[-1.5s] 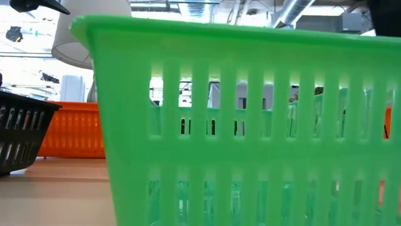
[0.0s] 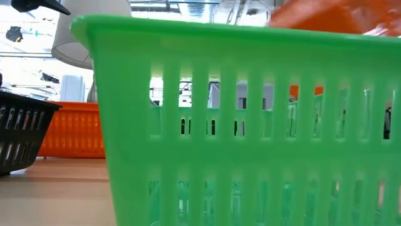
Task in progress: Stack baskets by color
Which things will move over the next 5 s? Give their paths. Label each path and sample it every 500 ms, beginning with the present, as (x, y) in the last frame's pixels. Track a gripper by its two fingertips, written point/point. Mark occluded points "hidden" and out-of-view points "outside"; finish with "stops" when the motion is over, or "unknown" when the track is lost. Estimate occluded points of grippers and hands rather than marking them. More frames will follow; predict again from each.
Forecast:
orange plastic basket: (348, 44) (252, 56) (156, 69) (117, 72) (108, 84) (81, 122) stops
green plastic basket: (247, 126) (247, 126) (247, 126) (247, 126) (247, 126) (247, 126) (247, 126) (253, 122) (268, 113) (247, 72) (270, 40)
robot's right gripper: outside outside (109, 12)/(109, 12) (104, 20)/(108, 23) (101, 18)/(115, 32) (120, 33)/(142, 51) (255, 5)/(290, 19) (278, 92)/(336, 106) (316, 110)/(324, 112) (279, 54)/(281, 55) (280, 10)/(281, 10)

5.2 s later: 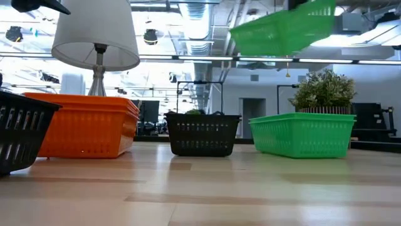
green plastic basket: (284, 30) (290, 58) (295, 86) (301, 115) (305, 128) stops
black plastic basket: (23, 132) (23, 132) (23, 132) (23, 132) (23, 132) (23, 132) (23, 132) (23, 133) (25, 112) (41, 28) (147, 37)
robot's left gripper: (71, 14)/outside (71, 15)/outside (71, 15)/outside (71, 15)/outside (70, 13)/outside (22, 7)/outside (18, 11)/outside (19, 12)/outside (21, 13)/outside (29, 19)/outside (35, 24)/(44, 6)
robot's right gripper: (297, 9)/(298, 9) (312, 53)/(313, 53) (313, 86)/(314, 86) (310, 94)/(314, 96) (283, 51)/(295, 62) outside outside/(87, 24) (1, 63)/(51, 100) (10, 119)/(27, 128) outside (223, 15)/(224, 15)

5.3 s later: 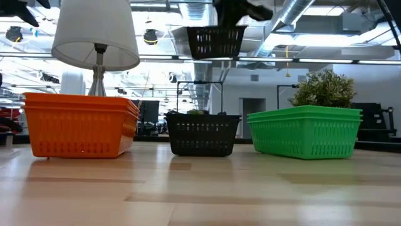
black plastic basket: (210, 43) (209, 74) (210, 98) (209, 115) (209, 128) stops
robot's left gripper: (38, 27)/(48, 10) (41, 29)/(52, 13) (41, 28)/(52, 13) (42, 28)/(53, 13) (42, 28)/(52, 13) (46, 26)/(56, 10) outside outside outside (101, 17)/outside (103, 53)/(90, 30)
robot's right gripper: (222, 39)/(223, 39) (224, 72)/(225, 73) (227, 98)/(229, 98) (222, 95)/(228, 98) (218, 93)/(235, 102) (222, 47)/(239, 61) outside/(225, 15) outside outside (332, 6)/(319, 31) (332, 11)/(319, 35)

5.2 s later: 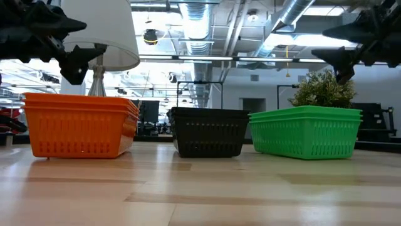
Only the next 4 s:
robot's right gripper: (330, 25)/(318, 46) (330, 40)/(319, 59) stops

